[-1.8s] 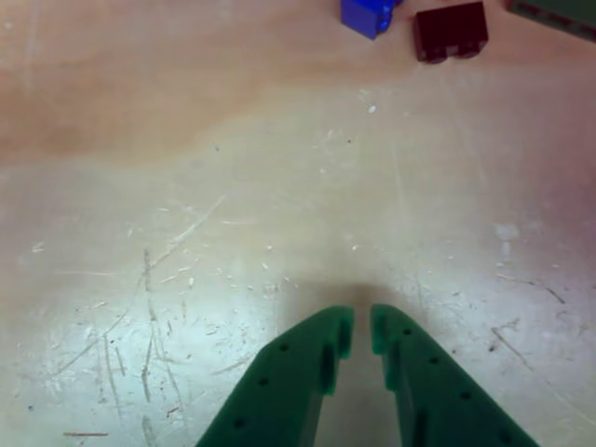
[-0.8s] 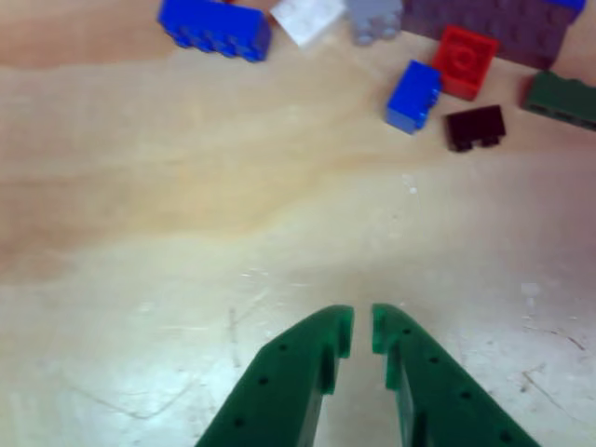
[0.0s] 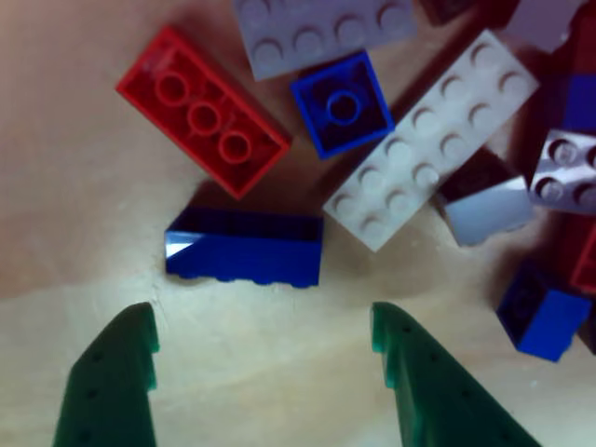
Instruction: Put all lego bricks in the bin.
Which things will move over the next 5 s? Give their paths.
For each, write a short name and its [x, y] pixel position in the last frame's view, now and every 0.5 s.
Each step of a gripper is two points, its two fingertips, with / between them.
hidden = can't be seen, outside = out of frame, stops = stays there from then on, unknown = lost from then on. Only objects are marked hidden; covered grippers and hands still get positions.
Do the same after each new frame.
blue 2x4 lego brick: [245, 247] [281, 307] [301, 328] [301, 332] [301, 327] [400, 344] [549, 370] hidden hidden hidden hidden
small blue lego brick: [544, 312] [552, 320] [474, 258] [163, 137] hidden hidden hidden [303, 238] [289, 243] [300, 278] [317, 289]
small black lego brick: [593, 331] [594, 338] [517, 267] [211, 131] hidden hidden hidden [376, 227] [367, 240] [340, 291] [273, 296]
red 2x2 lego brick: [587, 256] [587, 269] [503, 211] [178, 96] hidden hidden hidden [341, 186] [342, 189] [354, 239] [277, 244]
green 1x3 lego brick: hidden hidden hidden [255, 80] hidden hidden [228, 311] [474, 170] [480, 182] [443, 234] [346, 233]
dark gray 2x6 lego brick: [587, 177] [588, 201] [504, 155] [174, 60] hidden hidden hidden [349, 120] [345, 114] [311, 173] [235, 200]
light gray 2x2 lego brick: [483, 199] [496, 220] [422, 177] [105, 98] hidden hidden hidden [206, 167] [176, 159] [162, 213] [128, 243]
blue 2x2 lego brick: hidden hidden hidden [207, 10] hidden hidden hidden [438, 46] [452, 36] [404, 100] [295, 138]
blue 2x4 lego brick: [587, 102] [587, 139] [496, 102] [141, 23] hidden hidden hidden [308, 59] [298, 38] [265, 107] [196, 153]
long brown lego brick: [589, 51] [588, 92] [493, 66] [126, 2] hidden hidden hidden [331, 23] hidden [300, 45] [215, 106]
light gray 1x4 lego brick: [551, 9] [559, 36] [461, 21] [76, 3] hidden hidden hidden [189, 7] hidden [132, 22] [96, 93]
green robot gripper: [145, 305]/[378, 304] [174, 303]/[380, 304] [220, 300]/[382, 306] [221, 303]/[383, 310] [220, 299]/[382, 305] [145, 311]/[381, 305] [100, 318]/[379, 305] [211, 300]/[378, 305] [238, 299]/[378, 305] [260, 299]/[377, 305] [277, 301]/[379, 306]

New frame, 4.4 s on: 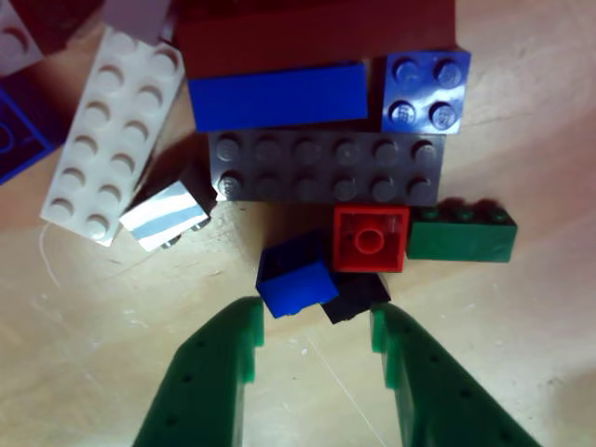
small blue lego brick: [296, 276] [314, 287] [331, 298] [337, 302] [336, 301] hidden hidden hidden hidden hidden hidden
small black lego brick: [353, 291] [287, 295] [220, 299] hidden hidden [183, 402] [305, 257] [315, 287] [323, 299] [345, 332] [345, 332]
red 2x2 lego brick: [370, 238] [292, 243] [215, 247] hidden hidden [163, 361] [302, 176] [317, 200] [327, 206] [292, 244] [323, 411]
green 1x3 lego brick: [462, 234] [366, 233] [269, 233] hidden hidden [203, 330] [397, 152] [424, 175] [441, 182] [400, 219] [360, 392]
dark gray 2x6 lego brick: [326, 168] [250, 194] [174, 221] hidden hidden hidden [215, 124] [220, 141] [228, 139] [199, 184] [289, 396]
light gray 2x2 lego brick: [169, 208] [134, 237] [100, 266] hidden hidden hidden [95, 200] [82, 224] [82, 223] [50, 250] hidden
blue 2x2 lego brick: [426, 92] [317, 131] [208, 169] hidden hidden [110, 289] [272, 35] [288, 38] [304, 37] [262, 84] [304, 357]
blue 2x4 lego brick: [279, 98] [210, 144] [140, 190] hidden hidden [56, 336] [146, 72] [142, 79] [150, 74] [112, 104] hidden
long brown lego brick: [317, 33] [232, 94] [147, 154] hidden hidden [49, 301] [134, 21] [130, 26] [137, 19] [116, 42] hidden
green 1x2 lego brick: hidden hidden [82, 166] hidden hidden [3, 363] hidden hidden hidden [37, 29] [239, 349]
light gray 1x4 lego brick: [140, 7] [104, 78] [68, 149] hidden hidden hidden [12, 17] [3, 19] [4, 13] hidden [216, 363]
green robot gripper: [257, 299]/[377, 305] [274, 301]/[378, 306] [290, 303]/[379, 307] [296, 303]/[379, 307] [260, 303]/[378, 305] [138, 307]/[378, 304] [208, 298]/[378, 304] [242, 297]/[378, 304] [235, 298]/[378, 304] [315, 302]/[379, 304] [316, 303]/[379, 305]

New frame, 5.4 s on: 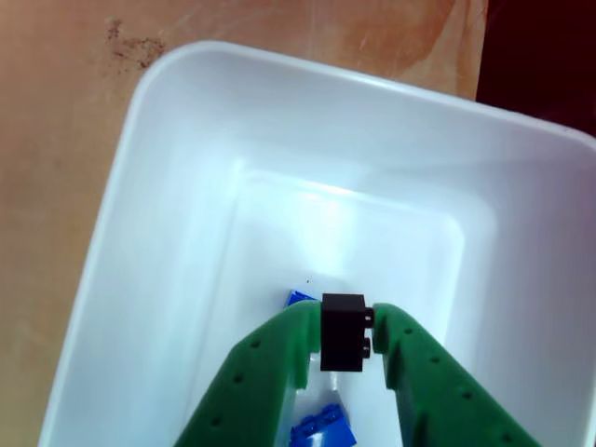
blue 2x4 lego brick: [312, 438] [512, 382] hidden hidden hidden hidden hidden hidden [382, 444] hidden hidden
small blue lego brick: [312, 312] [524, 267] hidden hidden hidden hidden hidden hidden [401, 334] hidden hidden
small black lego brick: [345, 332] hidden hidden hidden hidden hidden hidden hidden [495, 329] hidden hidden
red 2x2 lego brick: hidden hidden [339, 201] [256, 275] [277, 309] [327, 315] [337, 316] [324, 307] [308, 296] hidden hidden
green 1x3 lego brick: hidden [1, 363] [425, 193] [347, 273] [372, 304] [434, 310] [371, 178] hidden hidden [201, 336] [246, 271]
dark gray 2x6 lego brick: hidden hidden [268, 139] [184, 211] [206, 235] [244, 238] [236, 155] hidden hidden [57, 345] [41, 205]
light gray 2x2 lego brick: hidden hidden [135, 183] [44, 242] [52, 263] [88, 262] [148, 191] hidden hidden hidden hidden
blue 2x2 lego brick: hidden hidden [347, 65] [269, 144] [300, 170] [341, 175] [281, 101] hidden hidden [92, 282] [114, 133]
blue 2x4 lego brick: hidden hidden [220, 79] [131, 151] [155, 172] [198, 173] [198, 115] hidden hidden [13, 317] [10, 132]
long brown lego brick: hidden hidden [244, 26] [159, 93] [188, 112] [234, 114] [211, 75] hidden hidden [25, 271] [35, 69]
green 1x2 lego brick: hidden hidden hidden [71, 33] [121, 35] [170, 35] [169, 41] hidden hidden [2, 291] hidden
light gray 1x4 lego brick: hidden hidden [91, 7] [19, 32] [35, 43] [84, 40] [127, 49] hidden hidden hidden hidden
green robot gripper: [316, 303]/[379, 305] [72, 320]/[377, 305] [168, 304]/[378, 305] [199, 301]/[378, 305] [201, 300]/[378, 305] [278, 301]/[378, 305] [297, 303]/[378, 307] [227, 306]/[378, 307] [140, 309]/[378, 306] [70, 319]/[378, 304] [96, 314]/[378, 304]

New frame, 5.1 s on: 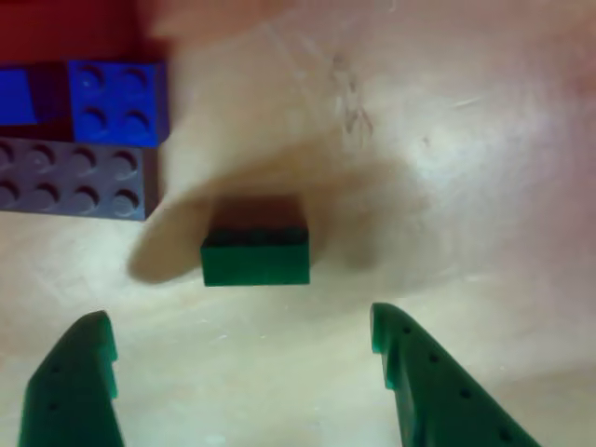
blue 2x4 lego brick: hidden hidden hidden [471, 426] [264, 401] hidden hidden hidden hidden hidden hidden
red 2x2 lego brick: hidden hidden hidden [430, 329] [197, 305] hidden hidden hidden hidden hidden hidden
green 1x3 lego brick: [255, 258] [285, 286] [314, 315] [320, 321] [319, 321] hidden hidden hidden hidden hidden hidden
dark gray 2x6 lego brick: [37, 177] [82, 195] [126, 213] [5, 386] hidden [86, 283] [184, 295] [221, 305] [239, 305] [261, 274] [254, 204]
light gray 2x2 lego brick: hidden hidden [72, 271] hidden hidden [13, 329] [57, 334] [92, 344] [98, 359] [104, 337] [137, 275]
blue 2x2 lego brick: [118, 103] [135, 129] [151, 154] [23, 325] hidden [132, 217] [257, 227] [310, 239] [316, 227] [319, 180] [309, 114]
blue 2x4 lego brick: [9, 95] [45, 139] [81, 184] [1, 352] hidden [42, 245] [132, 245] [172, 252] [179, 252] [191, 219] [199, 144]
long brown lego brick: [37, 28] [63, 85] [88, 142] [3, 303] hidden [53, 196] [153, 191] [201, 192] [203, 188] [206, 156] [211, 91]
green 1x2 lego brick: hidden hidden [48, 139] hidden hidden [18, 161] [92, 130] [140, 119] [144, 121] [150, 99] [156, 41]
light gray 1x4 lego brick: hidden hidden [13, 154] hidden hidden hidden [27, 132] [67, 115] [70, 116] [80, 101] [98, 51]
green robot gripper: [101, 313]/[378, 305] [174, 307]/[379, 305] [246, 301]/[379, 305] [252, 300]/[378, 305] [189, 306]/[377, 304] [13, 335]/[378, 304] [37, 329]/[378, 304] [61, 323]/[378, 305] [104, 313]/[380, 305] [153, 305]/[381, 305] [163, 304]/[378, 305]

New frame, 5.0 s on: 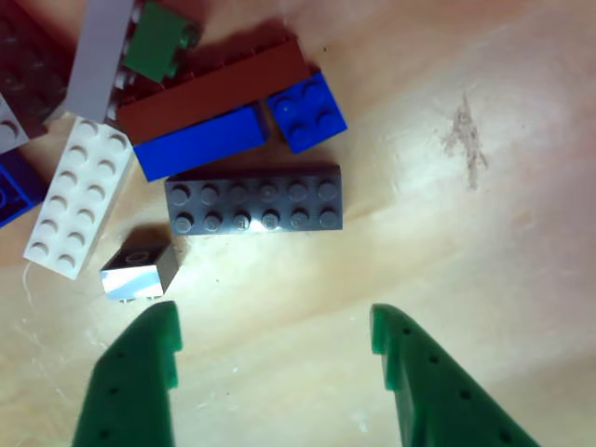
blue 2x4 lego brick: hidden hidden hidden hidden hidden hidden hidden hidden [450, 388] [371, 359] hidden
small blue lego brick: hidden hidden hidden hidden hidden hidden hidden hidden [518, 311] [445, 252] hidden
small black lego brick: hidden hidden hidden hidden hidden hidden hidden hidden [576, 338] [519, 274] hidden
red 2x2 lego brick: hidden hidden hidden hidden hidden hidden hidden hidden [436, 286] [352, 242] hidden
green 1x3 lego brick: hidden hidden hidden hidden hidden hidden hidden hidden [441, 347] [364, 308] hidden
dark gray 2x6 lego brick: [254, 201] [247, 246] [251, 316] [300, 301] [129, 361] [191, 378] [307, 346] [338, 342] [330, 349] [280, 320] hidden
light gray 2x2 lego brick: [140, 272] [101, 307] hidden [112, 445] hidden hidden hidden [366, 441] hidden hidden [145, 343]
blue 2x2 lego brick: [307, 113] [316, 143] [271, 217] [267, 186] hidden [33, 363] [86, 309] [210, 233] hidden hidden [214, 79]
blue 2x4 lego brick: [200, 142] [173, 181] [133, 259] [137, 183] hidden hidden [63, 391] [173, 294] hidden hidden [129, 87]
long brown lego brick: [212, 90] [191, 112] [142, 193] [130, 119] hidden hidden [7, 382] [138, 272] hidden hidden [121, 42]
green 1x2 lego brick: [159, 42] [115, 50] [61, 130] [37, 20] hidden hidden hidden [80, 285] hidden hidden [67, 2]
light gray 1x4 lego brick: [102, 51] [35, 65] [4, 152] [9, 144] hidden hidden hidden [101, 341] hidden hidden [19, 56]
green robot gripper: [170, 303]/[378, 305] [81, 319]/[378, 305] [146, 309]/[378, 305] [297, 303]/[378, 304] [161, 306]/[377, 303] [177, 304]/[378, 303] [270, 301]/[380, 303] [295, 304]/[380, 307] [276, 315]/[380, 317] [140, 314]/[377, 312] [75, 317]/[378, 304]

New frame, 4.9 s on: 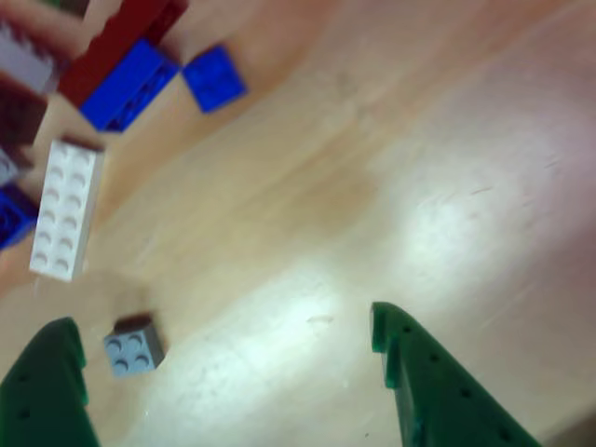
red 2x2 lego brick: hidden hidden hidden hidden [228, 357] hidden hidden hidden hidden hidden [218, 412]
green 1x3 lego brick: hidden hidden hidden hidden [275, 411] hidden hidden hidden hidden hidden [268, 439]
dark gray 2x6 lego brick: hidden hidden hidden hidden [166, 440] hidden hidden hidden hidden hidden [189, 444]
light gray 2x2 lego brick: [134, 348] [217, 306] [316, 310] [338, 318] [338, 318] hidden hidden hidden hidden hidden [284, 245]
blue 2x2 lego brick: [214, 79] hidden hidden [180, 235] hidden hidden [128, 255] [248, 275] [332, 298] [318, 318] [304, 338]
blue 2x4 lego brick: [129, 87] hidden hidden [128, 261] hidden hidden [14, 228] [95, 255] [156, 275] hidden hidden
long brown lego brick: [121, 42] hidden hidden [116, 237] hidden hidden [23, 154] [106, 188] [168, 214] hidden hidden
green 1x2 lego brick: [67, 2] hidden hidden [68, 218] hidden hidden hidden hidden [112, 103] hidden hidden
light gray 1x4 lego brick: [19, 56] hidden hidden [52, 266] hidden hidden hidden hidden [33, 172] hidden hidden
green robot gripper: [69, 318]/[378, 304] [117, 309]/[377, 304] [257, 301]/[379, 304] [297, 301]/[380, 304] [297, 301]/[380, 305] [197, 310]/[379, 304] [72, 321]/[378, 303] [190, 309]/[379, 303] [278, 299]/[380, 303] [232, 301]/[379, 304] [185, 302]/[378, 305]

